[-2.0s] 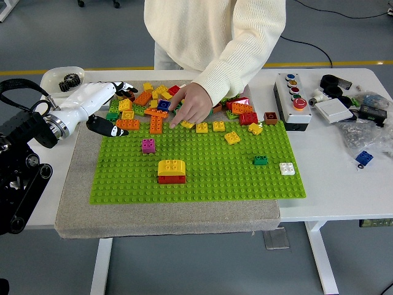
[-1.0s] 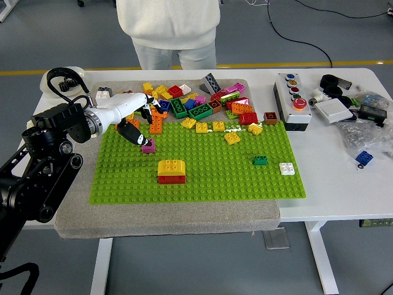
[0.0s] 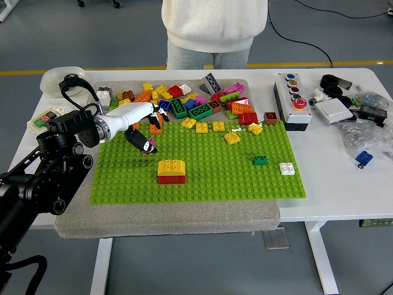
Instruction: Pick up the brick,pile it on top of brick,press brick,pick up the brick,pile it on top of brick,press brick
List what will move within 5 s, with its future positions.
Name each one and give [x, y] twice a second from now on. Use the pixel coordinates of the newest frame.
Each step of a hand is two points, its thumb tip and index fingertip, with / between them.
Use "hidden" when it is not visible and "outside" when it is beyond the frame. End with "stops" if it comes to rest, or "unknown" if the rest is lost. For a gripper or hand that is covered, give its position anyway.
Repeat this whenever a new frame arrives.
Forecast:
white and black robot hand: [157, 151]/[168, 121] [154, 153]/[164, 125] [151, 153]/[158, 126] [151, 152]/[156, 128] [151, 153]/[155, 130] [150, 155]/[154, 133] [150, 155]/[153, 135] stops

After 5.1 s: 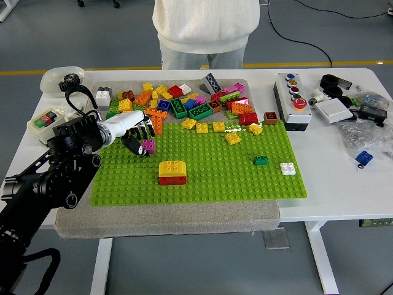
magenta square brick: [149, 146] [149, 147] [149, 146] [149, 147] [149, 146] [149, 145] [146, 144] [145, 141] [142, 136] [139, 130] [137, 131]
white and black robot hand: [148, 154]/[154, 136] [149, 155]/[154, 138] [149, 154]/[154, 135] [150, 155]/[155, 137] [151, 153]/[156, 136] [151, 152]/[155, 133] [149, 151]/[153, 132] [147, 148]/[151, 129] [144, 143]/[149, 124] [142, 137]/[147, 117] [139, 138]/[145, 119]

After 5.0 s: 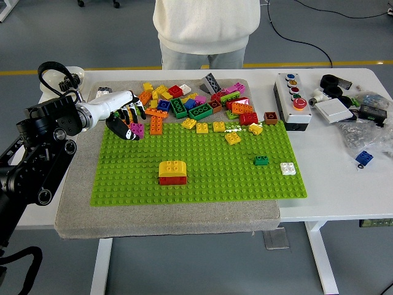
magenta square brick: [137, 131] [138, 131] [142, 130] [148, 135] [156, 143] [164, 150] [169, 156] [171, 158] [174, 161] stops
white and black robot hand: [139, 138]/[145, 119] [141, 138]/[146, 118] [145, 138]/[150, 117] [150, 143]/[156, 122] [158, 151]/[165, 129] [165, 158]/[172, 136] [171, 164]/[177, 142] [173, 166]/[179, 145] [176, 168]/[182, 147] stops

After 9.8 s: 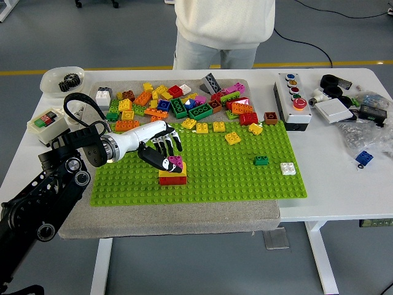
white and black robot hand: [182, 171]/[181, 151] [180, 170]/[179, 151] [178, 170]/[178, 150] [179, 166]/[179, 146] [190, 156]/[189, 133] [203, 157]/[202, 129] [202, 162]/[205, 128] [199, 160]/[203, 127] [195, 161]/[200, 127] [192, 162]/[196, 128] [190, 160]/[196, 127]

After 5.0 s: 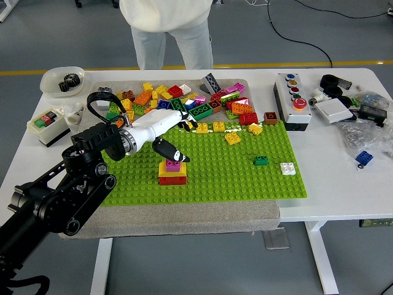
white and black robot hand: [190, 160]/[196, 127] [190, 160]/[195, 127] [189, 159]/[195, 125] [196, 155]/[204, 120] [188, 147]/[189, 117] [178, 151]/[171, 130] [178, 161]/[170, 143] [181, 170]/[174, 152] [183, 172]/[176, 155] stops

